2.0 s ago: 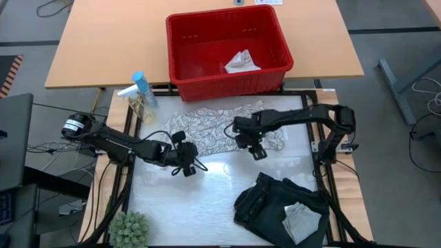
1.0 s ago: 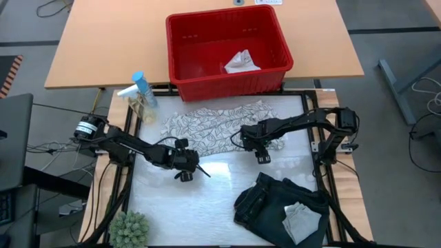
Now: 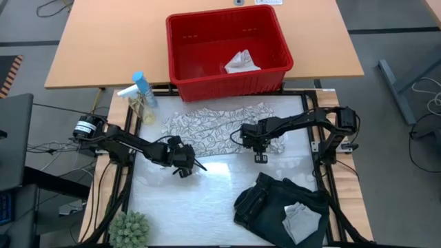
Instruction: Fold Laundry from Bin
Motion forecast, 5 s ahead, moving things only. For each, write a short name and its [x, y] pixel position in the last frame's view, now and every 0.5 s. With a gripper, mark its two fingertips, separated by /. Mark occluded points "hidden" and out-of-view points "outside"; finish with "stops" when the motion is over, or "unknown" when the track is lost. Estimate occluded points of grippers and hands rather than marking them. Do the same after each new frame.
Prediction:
white leaf-patterned garment: [223, 131] [220, 132] [224, 132] [228, 126] [227, 94] [223, 129] [222, 147] [221, 155] [220, 155] [220, 155] [220, 150]
robot's left gripper: [185, 155]/[185, 155] [184, 149]/[184, 149] [180, 127]/[180, 127] [177, 109]/[177, 109] [170, 83]/[170, 83] [174, 135]/[174, 135] [175, 165]/[175, 165] [177, 168]/[178, 173] [197, 152]/[199, 155] [190, 155]/[190, 155] [187, 152]/[187, 152]
robot's right gripper: [255, 151]/[255, 150] [252, 146]/[252, 146] [265, 131]/[265, 131] [274, 122]/[274, 122] [279, 84]/[279, 84] [273, 130]/[273, 130] [265, 161]/[265, 161] [268, 176]/[267, 172] [267, 160]/[267, 153] [272, 152]/[272, 151] [275, 149]/[275, 149]

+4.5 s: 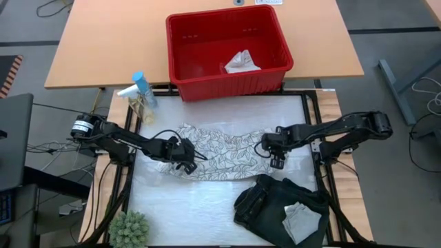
white leaf-patterned garment: [220, 155] [220, 150] [219, 146] [218, 144] [217, 144] [217, 144] [218, 144] stops
robot's left gripper: [190, 155]/[190, 155] [187, 152]/[187, 152] [181, 143]/[181, 143] [184, 130]/[184, 130] [209, 139]/[209, 139] [209, 148]/[209, 148] stops
robot's right gripper: [272, 152]/[272, 151] [275, 149]/[275, 149] [268, 128]/[268, 127] [259, 157]/[259, 156] [266, 170]/[269, 165] [271, 169]/[273, 163] [277, 165]/[277, 165] [292, 151]/[293, 149] [278, 163]/[280, 159] [273, 173]/[273, 168] [278, 168]/[278, 166]

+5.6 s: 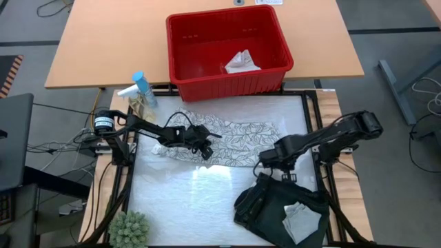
robot's left gripper: [207, 146]/[207, 146] [207, 146]/[207, 146] [207, 145]/[207, 145] [207, 145]/[207, 145] [206, 147]/[206, 147] [204, 150]/[204, 150] [204, 152]/[204, 152] [203, 152]/[203, 152] [204, 152]/[204, 152] [211, 138]/[211, 138] [205, 142]/[205, 142]
robot's right gripper: [286, 166]/[286, 165] [278, 172]/[277, 164] [281, 166]/[280, 166] [298, 159]/[298, 159] [304, 173]/[301, 165] [279, 173]/[282, 167] [275, 162]/[280, 157] [284, 145]/[290, 142] [275, 140]/[281, 137] [277, 155]/[283, 152] [254, 139]/[257, 137]

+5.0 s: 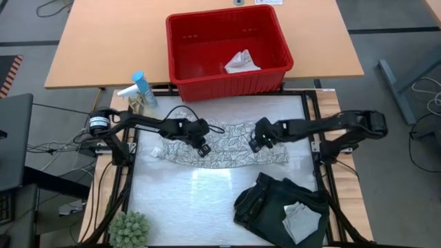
robot's left gripper: [205, 142]/[205, 142] [201, 138]/[201, 138] [204, 136]/[204, 136] [214, 138]/[214, 138] [202, 147]/[202, 147] [187, 149]/[187, 149] [178, 155]/[178, 155] [189, 159]/[189, 159] [201, 153]/[201, 153] [202, 150]/[205, 158] [217, 151]/[221, 159]
robot's right gripper: [254, 139]/[257, 137] [258, 136]/[258, 136] [257, 118]/[258, 118] [255, 128]/[256, 128] [261, 141]/[261, 141] [267, 142]/[267, 142] [275, 144]/[275, 143] [274, 133]/[274, 133] [258, 149]/[258, 147] [270, 162]/[269, 151] [274, 158]/[273, 148]

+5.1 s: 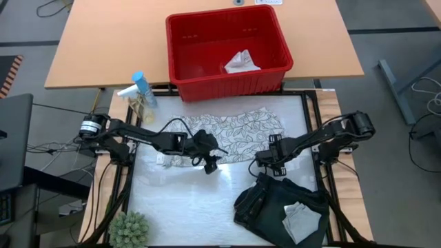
white leaf-patterned garment: [223, 138] [223, 138] [223, 138] [222, 138] [219, 139] [216, 139] [211, 140] stops
robot's left gripper: [218, 148]/[222, 157] [235, 137]/[240, 143] [244, 151]/[244, 151] [242, 155]/[242, 155] [242, 155]/[242, 155] [229, 155]/[229, 155] [219, 159]/[219, 159] [219, 159]/[219, 159] stops
robot's right gripper: [275, 158]/[274, 149] [272, 154]/[272, 154] [272, 154]/[272, 154] [270, 150]/[270, 150] [256, 144]/[256, 144] [249, 140]/[249, 140] [239, 141]/[239, 141] [234, 150]/[234, 150] [229, 151]/[229, 151] [222, 152]/[222, 148] [236, 159]/[236, 152]

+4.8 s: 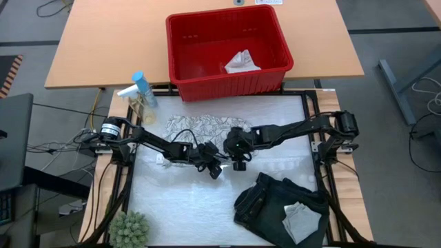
robot's right gripper: [226, 156]/[226, 149] [236, 164]/[237, 157] [239, 166]/[239, 159] [242, 158]/[242, 157] [226, 141]/[226, 140] [217, 139]/[217, 138] [216, 150]/[216, 147] [240, 150]/[239, 143] [243, 148]/[241, 141] [242, 141]/[242, 141] [220, 140]/[219, 139]

